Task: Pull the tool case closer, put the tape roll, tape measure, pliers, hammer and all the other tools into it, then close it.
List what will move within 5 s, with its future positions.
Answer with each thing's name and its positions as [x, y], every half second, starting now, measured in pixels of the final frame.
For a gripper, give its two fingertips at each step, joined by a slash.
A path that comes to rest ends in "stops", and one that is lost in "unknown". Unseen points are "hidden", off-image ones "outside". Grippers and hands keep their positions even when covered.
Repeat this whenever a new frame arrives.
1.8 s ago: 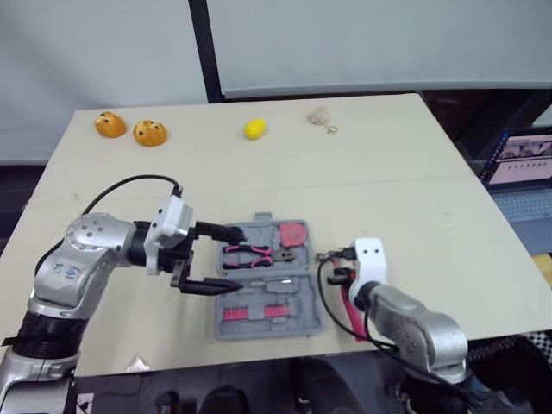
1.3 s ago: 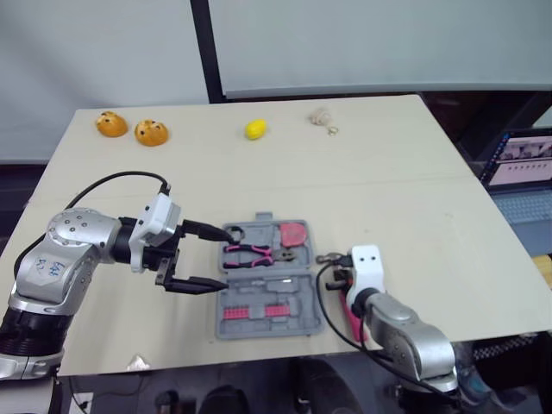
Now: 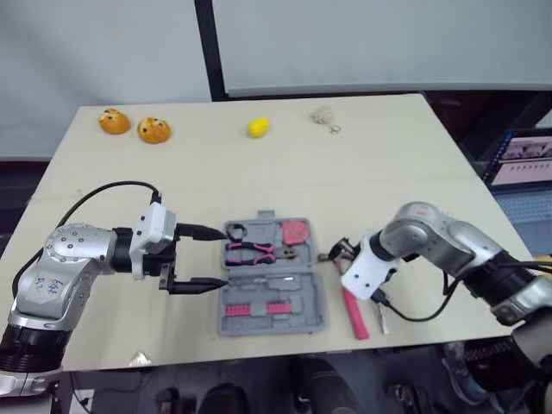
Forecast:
hammer with pink handle: [348, 294] [348, 294] [344, 293] [343, 291] [348, 287] [341, 266] [348, 256] stops
left gripper: [228, 236]/[229, 282] [228, 234]/[229, 279] [226, 233]/[229, 277] [227, 231]/[230, 276] [232, 229]/[233, 274] [238, 228]/[239, 273] stops
right gripper: [330, 259]/[347, 251] [327, 263]/[348, 260] [335, 269]/[346, 266] [346, 273]/[355, 273] [364, 277]/[371, 281] [350, 280]/[358, 274] [345, 264]/[359, 263] [359, 264]/[389, 254] [361, 281]/[399, 267] [357, 287]/[394, 275] [349, 273]/[376, 269]

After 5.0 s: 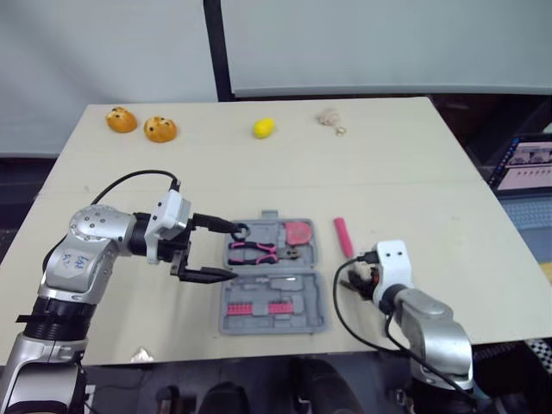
hammer with pink handle: [350, 254] [349, 254] [347, 254] [328, 265] [297, 281] [273, 295] stops
left gripper: [241, 229]/[238, 275] [242, 229]/[238, 275] [242, 229]/[238, 274] [231, 243]/[224, 288] [212, 267]/[201, 311] [197, 285]/[183, 329] [200, 284]/[187, 328] [203, 283]/[190, 327] [211, 274]/[200, 317] [213, 270]/[202, 313] [214, 264]/[204, 307]
right gripper: [349, 273]/[376, 269] [348, 275]/[368, 271] [347, 278]/[360, 272] [333, 284]/[341, 277] [309, 292]/[313, 285] [290, 298]/[291, 291] [289, 298]/[290, 290] [287, 298]/[288, 290] [268, 299]/[273, 266] [264, 289]/[266, 278] [268, 293]/[269, 288]

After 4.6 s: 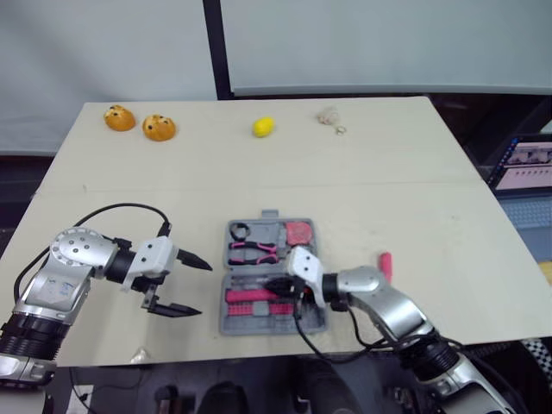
screwdriver with pink handle: [386, 296] [386, 296] [386, 296] [386, 296] [386, 296] [386, 296] [386, 296] [386, 296] [361, 290] [315, 300] [275, 323]
left gripper: [213, 269]/[202, 312] [214, 263]/[204, 305] [177, 259]/[179, 296] [141, 256]/[153, 286] [143, 252]/[156, 282] [203, 256]/[203, 296] [250, 259]/[239, 307] [255, 255]/[244, 304] [233, 272]/[220, 320] [207, 289]/[193, 334] [195, 294]/[180, 339]
right gripper: [264, 286]/[266, 283] [269, 294]/[270, 290] [360, 310]/[375, 299] [450, 326]/[480, 309] [474, 316]/[511, 298] [422, 299]/[466, 289] [381, 283]/[414, 281] [371, 287]/[399, 287] [345, 285]/[362, 279] [304, 300]/[309, 290] [268, 326]/[270, 318]

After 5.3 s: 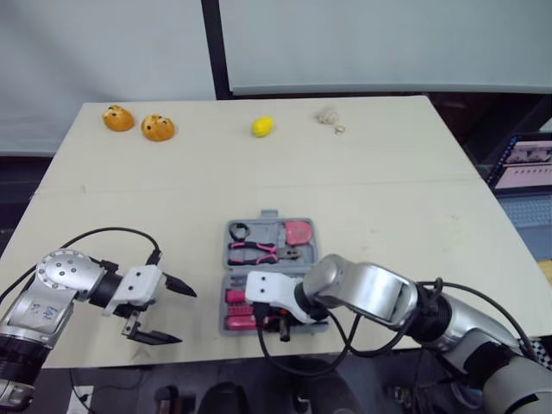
hammer with pink handle: [276, 297] [276, 297] [276, 297] [276, 297] [276, 297] [276, 297] [276, 297] [276, 297] [276, 297] [277, 301] [279, 307]
screwdriver with pink handle: [275, 323] [274, 322] [275, 322] [275, 322] [275, 322] [275, 322] [275, 322] [275, 322] [275, 322] [277, 327] [279, 335]
grey plastic tool case: [272, 278] [272, 278] [272, 278] [272, 278] [272, 278] [272, 278] [272, 278] [272, 278] [272, 278] [274, 282] [277, 288]
left gripper: [197, 296]/[182, 341] [202, 295]/[188, 340] [208, 289]/[195, 334] [212, 280]/[200, 324] [215, 275]/[204, 317] [207, 261]/[201, 299] [204, 255]/[203, 286] [221, 261]/[220, 282] [226, 269]/[225, 278] [230, 275]/[229, 279] [234, 281]/[232, 285]
right gripper: [267, 327]/[268, 318] [254, 323]/[259, 300] [243, 316]/[249, 290] [248, 315]/[249, 310] [257, 316]/[259, 312] [346, 295]/[351, 278] [380, 292]/[387, 260] [338, 279]/[342, 258] [326, 273]/[327, 264] [322, 274]/[323, 270] [322, 280]/[323, 276]

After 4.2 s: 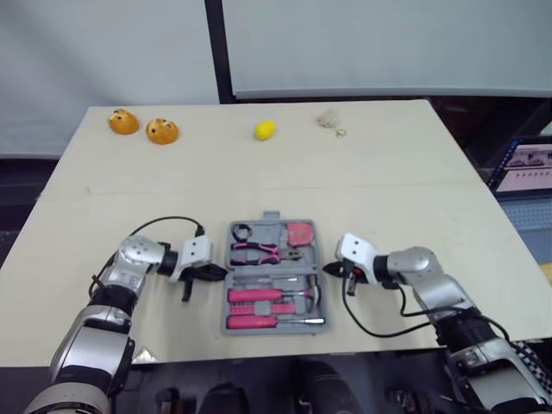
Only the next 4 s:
hammer with pink handle: [276, 297] [278, 303] [280, 310] [282, 316] stops
screwdriver with pink handle: [275, 322] [278, 330] [281, 338] [283, 345] stops
grey plastic tool case: [272, 278] [275, 284] [279, 290] [282, 296] [282, 296] [282, 296] [281, 296] [279, 295] [276, 294]
left gripper: [228, 272]/[227, 275] [232, 277]/[230, 281] [236, 283]/[233, 287] [240, 288]/[236, 292] [240, 320]/[238, 326] [258, 330]/[256, 334] stops
right gripper: [323, 270]/[323, 267] [322, 276]/[323, 273] [322, 282]/[323, 279] [323, 287]/[324, 284] [327, 283]/[340, 267] [325, 264]/[324, 255] [316, 258]/[310, 252] [308, 256]/[300, 250] [306, 253]/[300, 248]

